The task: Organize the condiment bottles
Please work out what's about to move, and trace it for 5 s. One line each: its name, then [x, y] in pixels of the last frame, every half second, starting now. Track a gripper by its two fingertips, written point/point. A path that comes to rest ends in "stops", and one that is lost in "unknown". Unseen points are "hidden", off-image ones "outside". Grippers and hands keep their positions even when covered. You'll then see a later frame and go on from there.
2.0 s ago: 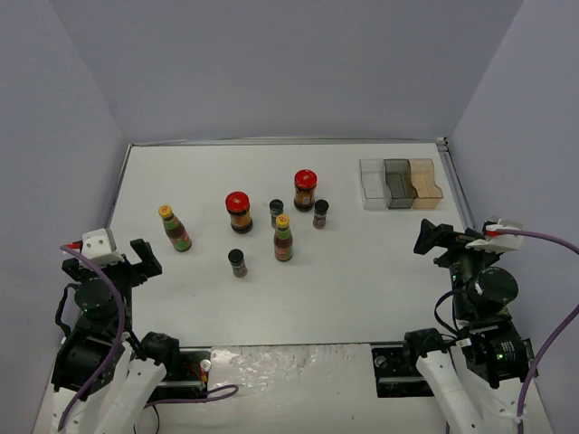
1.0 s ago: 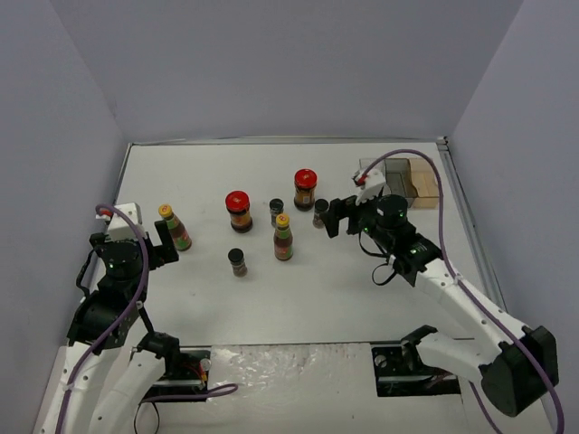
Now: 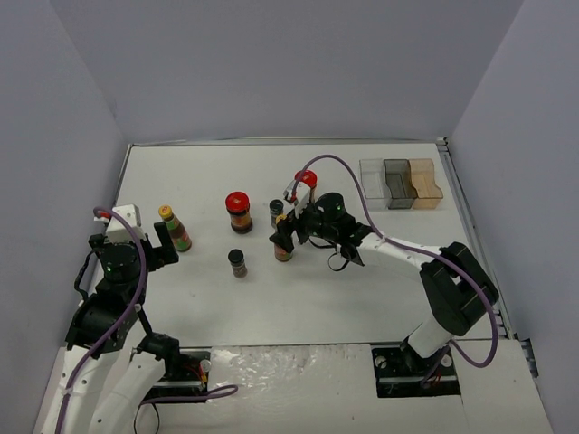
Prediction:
yellow-capped sauce bottle: [283, 238] [290, 236] [319, 217] [390, 169] [425, 156] stops
left gripper: [93, 237]/[159, 223] [94, 236]/[160, 223] [94, 237]/[159, 223] [92, 237]/[158, 223] [93, 237]/[159, 223] [99, 233]/[163, 219] [109, 223]/[169, 209] [118, 214]/[175, 199] [127, 206]/[180, 192] [138, 201]/[183, 190] [154, 200]/[177, 196]
right gripper: [286, 251]/[274, 236] [293, 239]/[283, 227] [321, 220]/[313, 207] [388, 167]/[392, 153] [422, 151]/[433, 140] [424, 152]/[435, 139] [417, 161]/[424, 142] [409, 170]/[414, 144] [397, 187]/[397, 158] [384, 209]/[376, 180] [384, 213]/[376, 182]

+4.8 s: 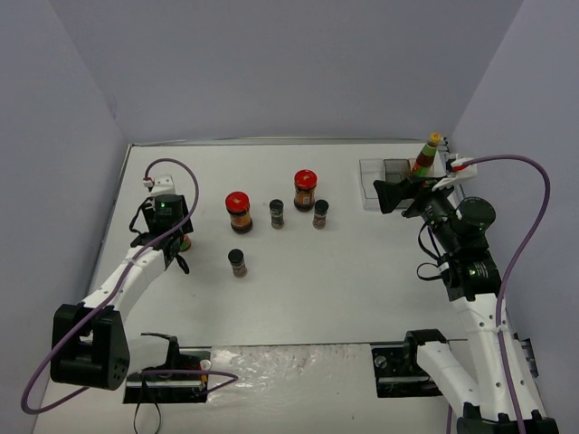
yellow-capped sauce bottle: [175, 229] [171, 230] [223, 219] [278, 224] [304, 238] [309, 238] [309, 238] [309, 238] [309, 238] [309, 238] [327, 237]
left gripper: [157, 201]/[178, 196] [149, 198]/[176, 195] [208, 193]/[231, 195] [270, 202]/[291, 210] [299, 216]/[320, 228] [295, 207]/[328, 226] [264, 180]/[316, 205] [164, 185]/[226, 189] [116, 213]/[181, 205] [109, 221]/[174, 211] [109, 221]/[174, 211]
right gripper: [385, 212]/[376, 182] [384, 214]/[376, 183] [385, 222]/[376, 192] [388, 234]/[380, 203] [390, 245]/[382, 215] [387, 249]/[379, 220] [383, 246]/[375, 219] [351, 250]/[338, 229] [316, 259]/[302, 240] [309, 250]/[299, 234] [325, 246]/[320, 228]

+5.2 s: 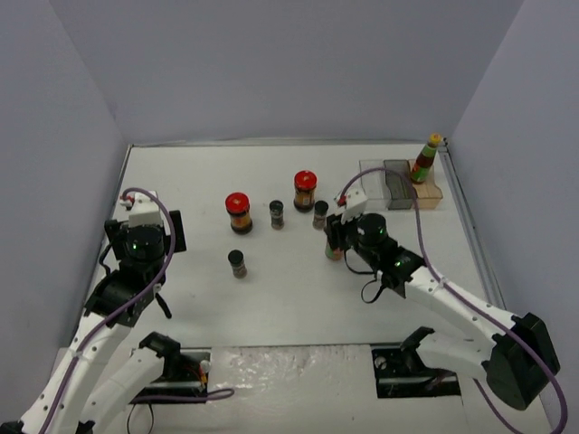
yellow-capped sauce bottle: [336, 237] [404, 196] [434, 168] [436, 163] [430, 174] stops
red-lidded sauce jar: [305, 190] [305, 190] [305, 190] [305, 190] [305, 190] [305, 190] [305, 190] [305, 190] [305, 190] [306, 189] [339, 168]
right gripper: [333, 246]/[329, 227] [397, 195]/[408, 183] [429, 163]/[442, 153] [431, 156]/[445, 148] [422, 164]/[444, 158] [410, 158]/[454, 157] [334, 189]/[328, 173] [307, 198]/[299, 169] [298, 199]/[303, 172] [299, 194]/[307, 175] [332, 171]/[344, 154]

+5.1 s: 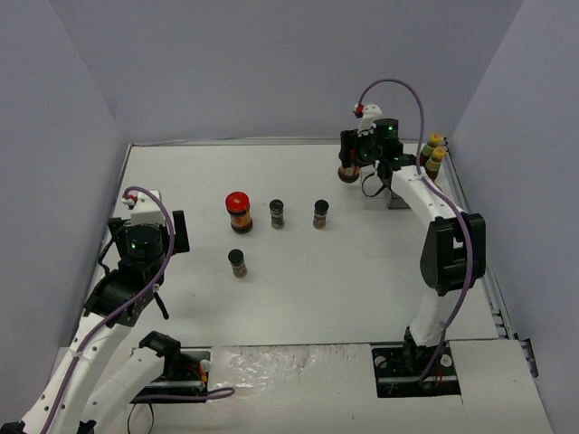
red-lidded sauce jar: [351, 161] [409, 153] [402, 163] stops
right gripper: [344, 164]/[357, 146] [397, 155]/[421, 145] [390, 166]/[414, 157] [388, 166]/[412, 157] [386, 163]/[416, 158] [384, 154]/[425, 152] [335, 164]/[340, 150] [263, 211]/[252, 189] [238, 226]/[226, 203] [235, 224]/[224, 202] [241, 219]/[234, 198]

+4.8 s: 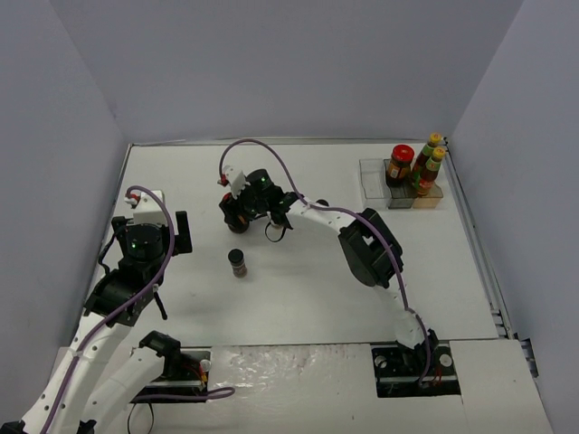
red-lidded sauce jar: [236, 212] [299, 194] [382, 173] [403, 168] [404, 176] [404, 183] [404, 184] hidden [404, 184] stops
black-capped spice shaker: [320, 213] [320, 213] [320, 213] [320, 213] [320, 213] [320, 213] [320, 213] [320, 213] [320, 213] [324, 208] [340, 184]
right gripper: [234, 222]/[226, 201] [292, 203]/[298, 186] [369, 178]/[393, 168] [389, 172]/[416, 163] [391, 179]/[417, 172] [387, 185]/[421, 178] [375, 180]/[415, 175] [341, 195]/[359, 176] [313, 222]/[325, 201] [318, 215]/[327, 199] [335, 189]/[345, 177]

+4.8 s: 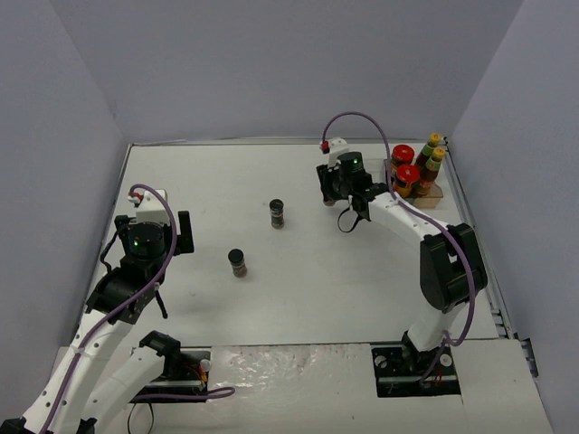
black-capped spice shaker: [330, 191] [360, 172] [368, 169] stops
black-capped spice shaker: [277, 213] [277, 213] [277, 213] [277, 213] [277, 213] [277, 213] [280, 212] [325, 190] [373, 173] [374, 181] [374, 182]
right gripper: [326, 197]/[334, 184] [355, 174]/[366, 165] [362, 171]/[375, 162] [345, 168]/[363, 156] [326, 173]/[344, 158] [293, 207]/[298, 187] [279, 224]/[275, 204] [323, 196]/[327, 183] [366, 176]/[379, 167] [363, 183]/[384, 175] [333, 198]/[343, 186]

